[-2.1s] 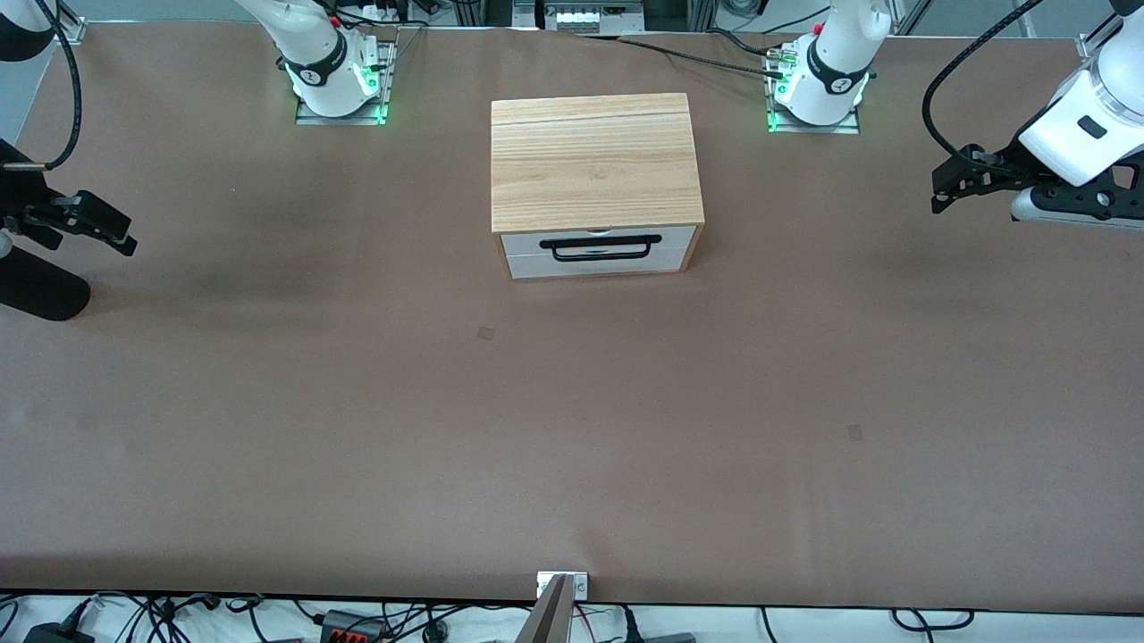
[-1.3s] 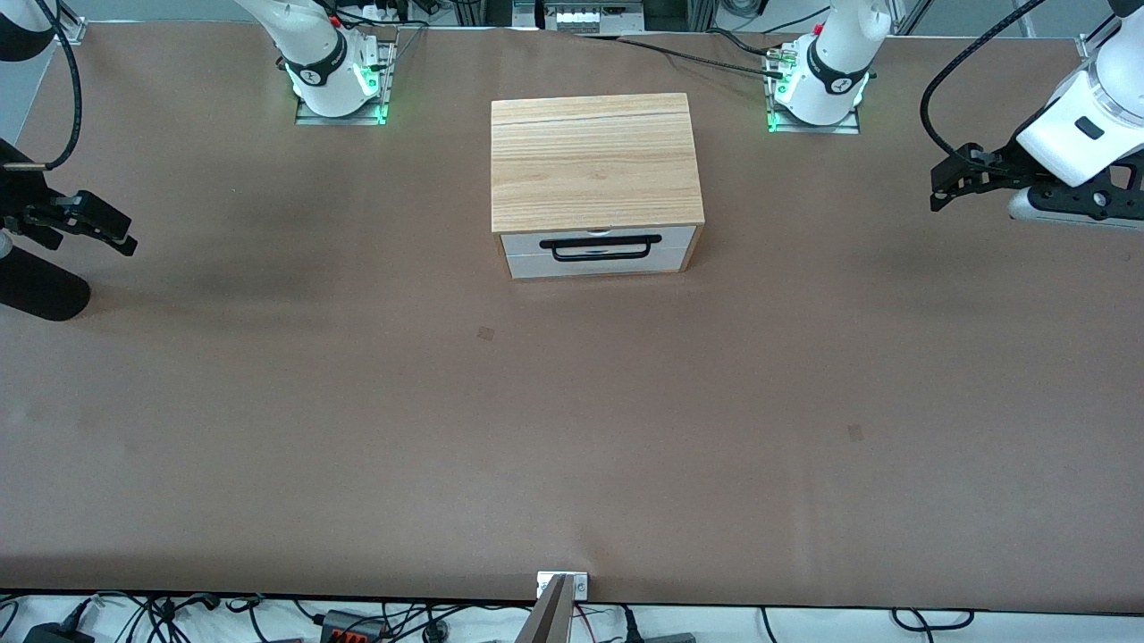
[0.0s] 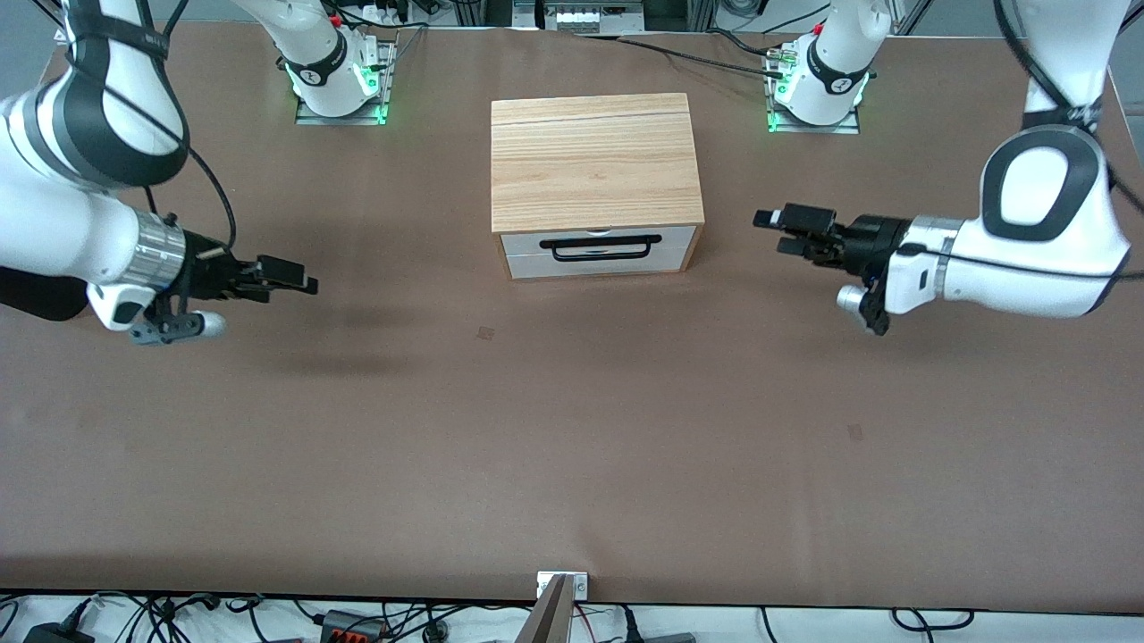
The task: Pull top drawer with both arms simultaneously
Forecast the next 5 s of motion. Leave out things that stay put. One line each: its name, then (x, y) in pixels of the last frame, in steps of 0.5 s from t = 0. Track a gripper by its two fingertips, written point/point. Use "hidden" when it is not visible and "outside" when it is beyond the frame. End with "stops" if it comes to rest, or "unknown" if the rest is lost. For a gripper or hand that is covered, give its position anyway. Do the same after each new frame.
wooden top drawer with white front and black handle: (595, 182) (595, 182) (595, 182) (595, 182) (595, 182) (595, 182) (595, 182) (595, 182) (595, 183) (596, 196) (598, 217)
robot's left gripper: (755, 218)/(777, 243) (703, 250)/(702, 272) (654, 250)/(645, 274) (640, 247)/(633, 263) (639, 244)/(634, 254) (636, 248)/(635, 252) (636, 248)/(635, 252) (636, 248)/(635, 252) (637, 249)/(635, 253) (639, 260)/(637, 264) (640, 291)/(639, 295)
robot's right gripper: (269, 296)/(313, 289) (390, 311)/(414, 305) (470, 317)/(473, 305) (518, 300)/(516, 285) (548, 276)/(548, 263) (556, 261)/(557, 247) (566, 257)/(566, 246) (571, 251)/(571, 247) (572, 252)/(571, 248) (574, 264)/(574, 260) (575, 293)/(575, 291)

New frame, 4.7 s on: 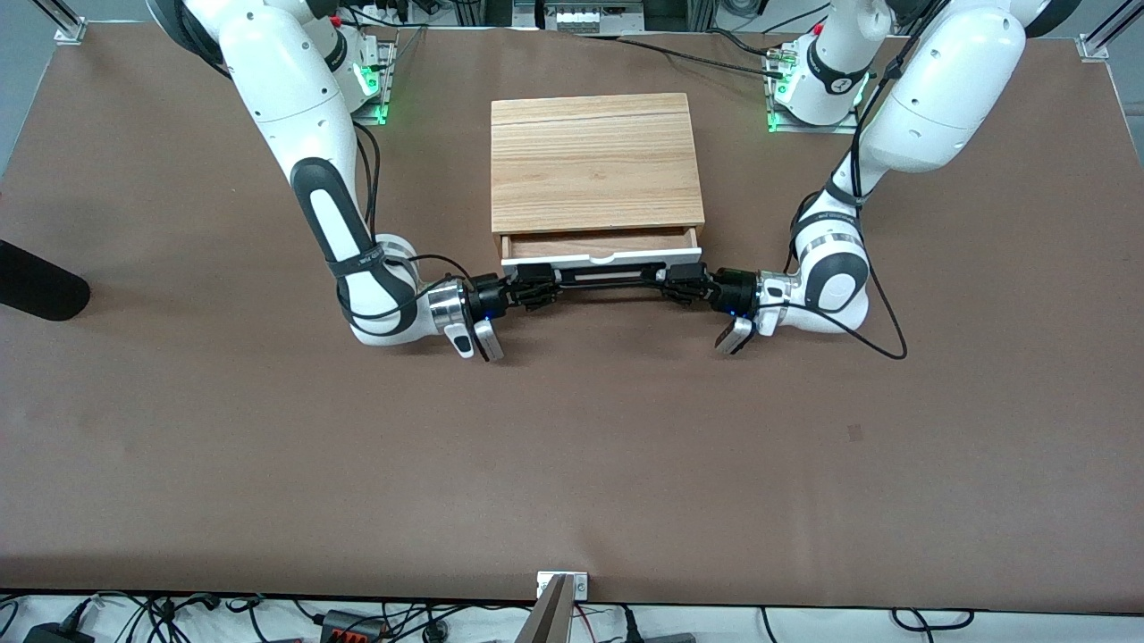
wooden top drawer with white front and black handle: (597, 205) (598, 225) (600, 243) stops
robot's left gripper: (640, 275)/(639, 279) (641, 297)/(640, 301) (646, 309)/(644, 313) (656, 303)/(646, 320) (661, 302)/(651, 323) (700, 320)/(701, 344) (734, 318)/(759, 338) (821, 300)/(870, 316) (901, 274)/(972, 282) (935, 255)/(1004, 256) (927, 243)/(996, 245)
robot's right gripper: (575, 278)/(575, 275) (576, 300)/(576, 297) (579, 316)/(579, 313) (579, 328)/(580, 324) (566, 348)/(568, 333) (533, 356)/(546, 340) (432, 361)/(465, 342) (345, 351)/(382, 337) (323, 347)/(364, 347) (246, 343)/(304, 343) (71, 311)/(142, 320)

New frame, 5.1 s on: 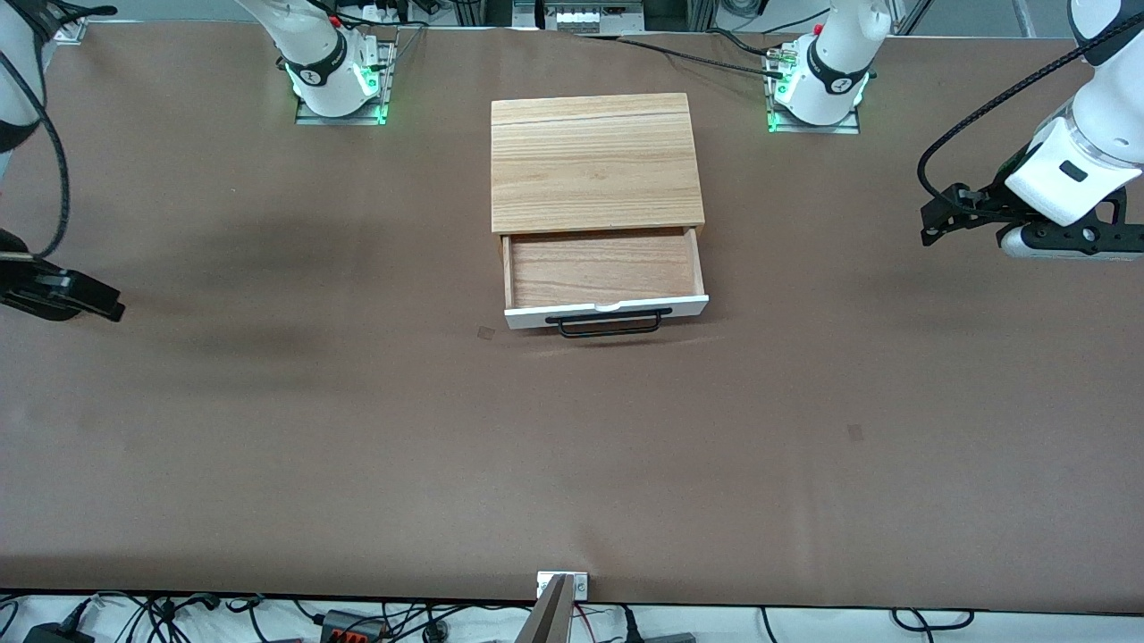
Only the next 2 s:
robot's left gripper: (925, 240)/(994, 242) (927, 231)/(996, 234) (926, 231)/(996, 233) (921, 229)/(991, 233) (917, 212)/(989, 217)
robot's right gripper: (43, 301)/(116, 313) (32, 257)/(107, 266) (76, 238)/(145, 245) (82, 236)/(149, 242) (77, 225)/(144, 232)

